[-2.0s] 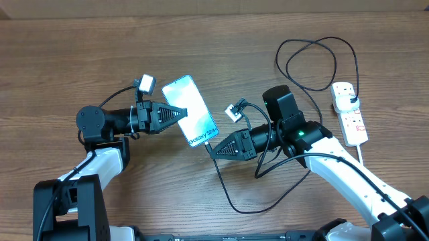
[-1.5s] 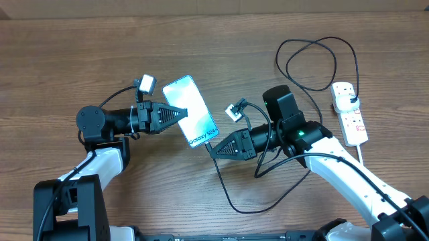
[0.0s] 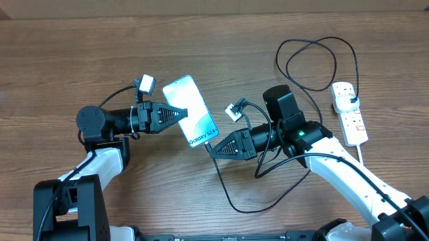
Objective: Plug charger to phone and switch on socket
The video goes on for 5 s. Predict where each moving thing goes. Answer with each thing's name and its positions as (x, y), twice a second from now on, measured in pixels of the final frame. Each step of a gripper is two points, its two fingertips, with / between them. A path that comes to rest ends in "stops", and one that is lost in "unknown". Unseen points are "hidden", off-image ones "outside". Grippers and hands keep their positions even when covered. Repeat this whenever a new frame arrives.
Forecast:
Galaxy smartphone: (190, 111) (188, 107) (190, 110) (189, 109) (188, 107) (188, 106) (187, 104) (186, 103) (184, 100) (188, 107) (192, 108)
robot's left gripper: (187, 115)/(187, 115) (185, 112)/(185, 112) (186, 113)/(186, 113) (186, 113)/(186, 113) (186, 113)/(186, 113) (186, 113)/(186, 113) (185, 111)/(185, 111) (184, 108)/(184, 108) (182, 105)/(182, 105) (186, 112)/(186, 112) (187, 111)/(187, 111)
robot's right gripper: (212, 155)/(212, 155) (210, 148)/(210, 148) (211, 153)/(213, 152) (213, 153)/(214, 153) (213, 153)/(213, 153) (211, 156)/(212, 156) (207, 152)/(207, 152) (206, 149)/(206, 149) (202, 145)/(202, 145) (201, 151)/(205, 147) (215, 138)/(227, 133)

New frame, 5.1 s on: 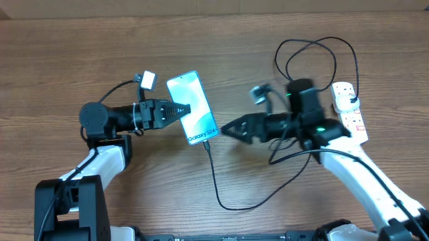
Galaxy smartphone: (192, 108) (222, 114) (219, 119) (216, 124) (219, 129) (219, 131) (218, 131) (217, 129) stops
robot's left gripper: (191, 111)/(191, 111) (217, 116)/(217, 116) (212, 119)/(212, 119) (211, 125)/(211, 125) (213, 128)/(213, 128) (211, 132)/(212, 131) (209, 132)/(211, 131) (208, 129)/(214, 127) (205, 129)/(213, 126) (207, 129)/(216, 126) (208, 128)/(218, 126)
robot's right gripper: (225, 129)/(238, 126) (273, 123)/(288, 124) (282, 136)/(304, 139) (283, 140)/(306, 144) (282, 142)/(306, 148) (282, 145)/(306, 154) (282, 145)/(306, 154) (283, 145)/(308, 154) stops

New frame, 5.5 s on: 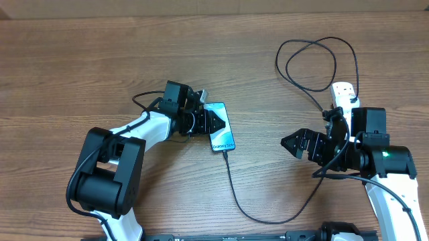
robot's left gripper: (207, 128)/(218, 126) (204, 128)/(215, 125) (201, 127)/(213, 124) (196, 126)/(215, 120) (167, 132)/(196, 126) (126, 126)/(167, 118) (98, 168)/(134, 149) (101, 171)/(137, 153) stops
robot's right gripper: (284, 143)/(309, 152) (284, 143)/(309, 152) (284, 143)/(309, 152) (284, 143)/(309, 152) (284, 138)/(309, 147) (302, 134)/(302, 134) (359, 134)/(359, 134) (378, 128)/(378, 128) (369, 127)/(369, 127) (368, 113)/(368, 113) (365, 109)/(365, 109)

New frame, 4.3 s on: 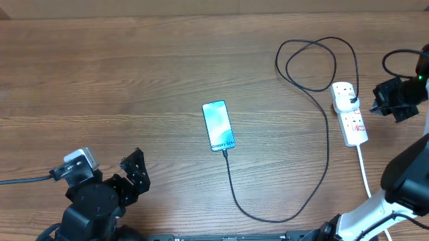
robot's right gripper: (373, 111)/(373, 111) (365, 111)/(365, 111) (364, 109)/(364, 109) (360, 110)/(360, 110) (359, 110)/(359, 110) (359, 110)/(359, 110) (354, 112)/(354, 112) (360, 131)/(360, 131) outside outside outside

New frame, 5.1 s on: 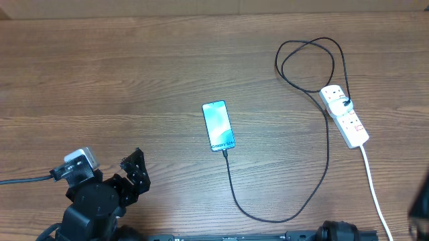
robot's right gripper: outside (401, 197)/outside outside/(411, 237) outside outside outside (398, 131)/(413, 150) (372, 131)/(387, 152) (357, 142)/(374, 166) (357, 142)/(374, 166) (365, 135)/(380, 158)

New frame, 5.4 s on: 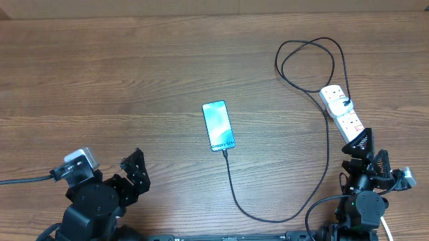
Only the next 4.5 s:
robot's left gripper: (103, 172)/(139, 154) (103, 172)/(139, 154) (103, 172)/(139, 154) (103, 172)/(139, 154) (104, 172)/(140, 154) (92, 177)/(121, 157) (109, 142)/(139, 136) (110, 138)/(145, 137) (110, 141)/(146, 141) (110, 141)/(146, 141)
robot's right gripper: (368, 131)/(383, 151) (362, 130)/(381, 149) (338, 130)/(371, 140) stops

